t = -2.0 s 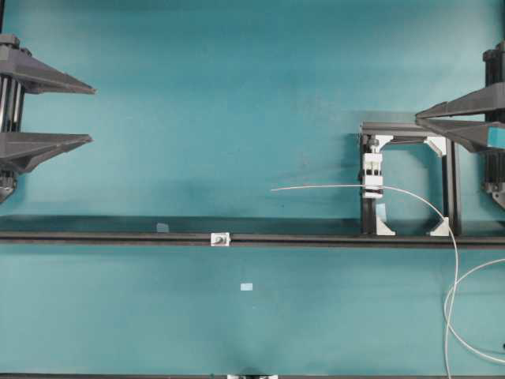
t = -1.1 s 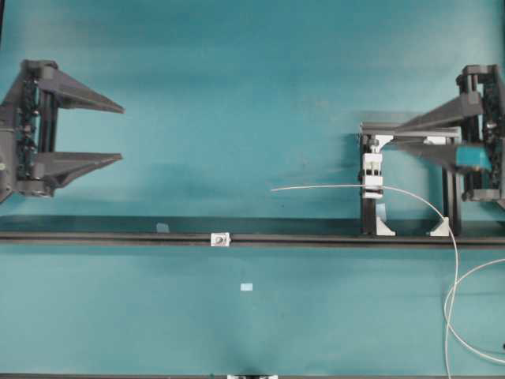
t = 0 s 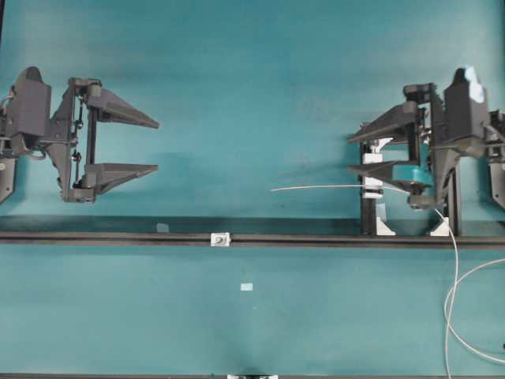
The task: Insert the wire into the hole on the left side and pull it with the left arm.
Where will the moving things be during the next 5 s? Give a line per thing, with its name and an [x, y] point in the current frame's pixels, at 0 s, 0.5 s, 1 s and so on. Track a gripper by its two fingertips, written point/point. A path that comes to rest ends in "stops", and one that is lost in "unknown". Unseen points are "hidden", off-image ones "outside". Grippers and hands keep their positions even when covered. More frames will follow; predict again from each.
thin white wire: [453, 238] [453, 238] [453, 238] [453, 238] [453, 238] [453, 238] [453, 238] [449, 239] [445, 239] [443, 239] [446, 249]
robot's left gripper: [160, 129]/[159, 171] [160, 125]/[159, 167] [159, 120]/[160, 161] [159, 113]/[160, 154] [159, 111]/[160, 151] [158, 109]/[161, 150] [158, 109]/[161, 149] [158, 109]/[161, 149] [169, 105]/[171, 146] [173, 111]/[175, 150] [176, 144]/[173, 184]
robot's right gripper: [356, 172]/[356, 138] [335, 188]/[336, 155] [322, 194]/[324, 162] [317, 196]/[320, 166] [311, 196]/[314, 166] [305, 189]/[307, 171] [306, 180]/[306, 179] [306, 178]/[307, 177] [317, 167]/[317, 165] [324, 164]/[324, 163] [321, 185]/[321, 184]

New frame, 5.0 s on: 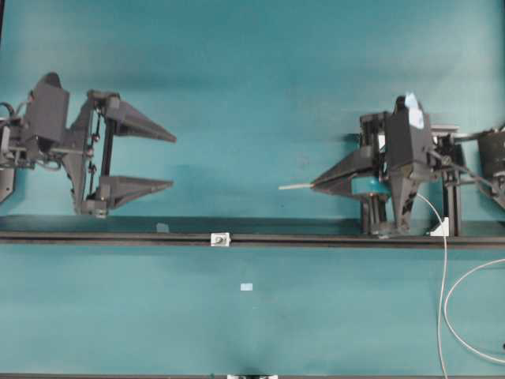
thin white wire: [446, 249] [450, 261] [447, 276] [447, 278] [445, 278] [445, 278] [443, 278] [442, 278] [440, 278] [437, 277] [434, 276]
robot's left gripper: [176, 146]/[173, 185] [163, 179]/[156, 218] [176, 206]/[167, 244] [187, 213]/[178, 250] [188, 214]/[179, 250] [189, 214]/[180, 250] [191, 215]/[182, 251] stops
robot's right gripper: [321, 187]/[320, 186] [310, 216]/[310, 215] [297, 240]/[297, 238] [294, 241]/[294, 240] [287, 240]/[287, 239] [287, 241]/[287, 239] [282, 243]/[283, 242] [277, 244]/[278, 242] [273, 244]/[274, 242] [265, 243]/[265, 242] [262, 244]/[263, 243]

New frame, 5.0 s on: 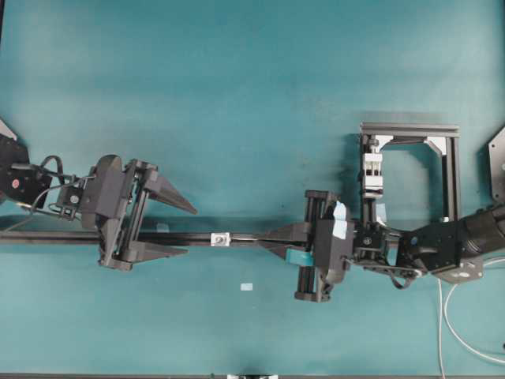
thin white wire: [434, 276] [430, 275] [425, 275] [419, 275] [418, 274] [417, 274] [416, 274] [415, 274] [414, 274] [412, 274] [391, 281]
robot's left gripper: [194, 217]/[185, 253] [194, 217]/[185, 253] [194, 217]/[185, 253] [194, 217]/[185, 252] [203, 221]/[195, 257] [209, 224]/[201, 260] [209, 226]/[203, 258] [206, 244]/[206, 244] [205, 244]/[205, 244] [205, 244]/[205, 244] [182, 237]/[182, 237]
robot's right gripper: [262, 244]/[262, 243] [255, 244]/[256, 243] [246, 245]/[246, 244] [239, 247]/[239, 245] [238, 247]/[238, 245] [239, 245]/[239, 244] [239, 246]/[239, 244] [239, 245]/[239, 244] [239, 246]/[239, 244] [239, 272]/[243, 226] [254, 266]/[257, 219]

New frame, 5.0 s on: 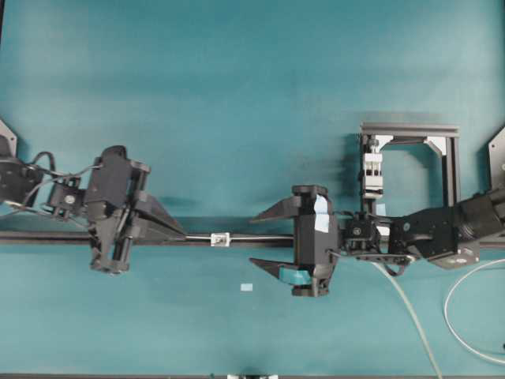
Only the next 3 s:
thin white wire: [392, 280] [349, 295] [342, 296] [335, 297] [331, 298] stops
robot's left gripper: [183, 238]/[183, 238] [139, 236]/[139, 236] [120, 231]/[120, 231] [122, 220]/[120, 229] [128, 193]/[122, 229] [120, 160]/[115, 198] [104, 137]/[101, 175]
robot's right gripper: [253, 266]/[257, 219] [258, 265]/[261, 218] [258, 265]/[261, 218] [258, 265]/[261, 218] [261, 263]/[264, 216] [274, 230]/[280, 183] [278, 205]/[286, 157]

